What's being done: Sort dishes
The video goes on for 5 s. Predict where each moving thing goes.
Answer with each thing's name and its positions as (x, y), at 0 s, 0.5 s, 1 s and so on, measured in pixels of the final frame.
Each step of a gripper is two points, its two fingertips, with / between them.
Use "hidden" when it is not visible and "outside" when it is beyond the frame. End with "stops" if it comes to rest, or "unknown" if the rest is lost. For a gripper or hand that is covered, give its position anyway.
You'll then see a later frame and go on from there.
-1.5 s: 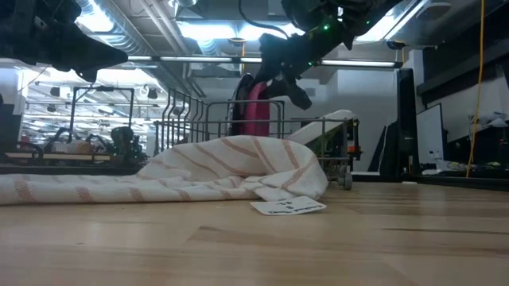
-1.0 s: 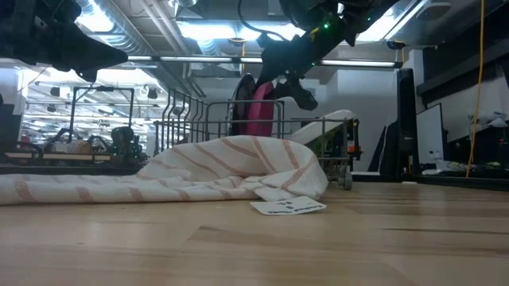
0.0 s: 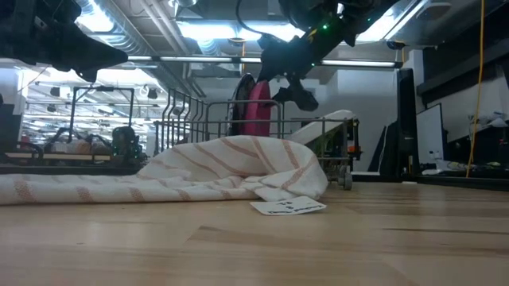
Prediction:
cream plate: (313, 134) (313, 134) (313, 134) (313, 134) (313, 134) (313, 134) (313, 134) (310, 133) (303, 129) (297, 126) (292, 124)
robot's right gripper: (264, 107)/(255, 91) (272, 108)/(264, 93) (282, 104)/(272, 90) (294, 94)/(283, 80) (328, 44)/(322, 29) (372, 62)/(359, 57) (378, 114)/(361, 105) (377, 125)/(361, 115) (374, 133)/(358, 123) (340, 119)/(329, 106) (318, 126)/(307, 112)

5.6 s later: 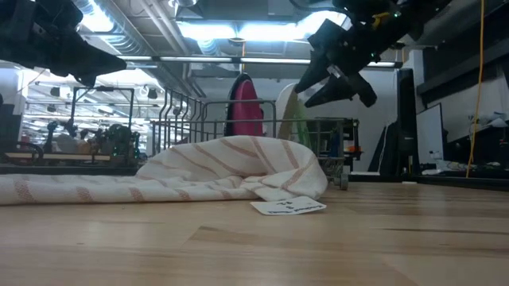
cream plate: (284, 122) (281, 121) (276, 120) stops
robot's left gripper: (126, 68)/(125, 67) (126, 68)/(124, 67) (126, 68)/(124, 67) (126, 66)/(125, 65) (125, 48)/(124, 46) (124, 72)/(124, 70) (126, 87)/(125, 85) (126, 90)/(126, 89) (124, 97)/(123, 97) stops
robot's right gripper: (305, 106)/(296, 92) (300, 101)/(292, 87) (290, 91)/(283, 78) (284, 57)/(281, 44) (358, 9)/(351, 6) (393, 60)/(389, 59) (394, 89)/(388, 87) (391, 97)/(390, 91) (400, 121)/(396, 111) stops

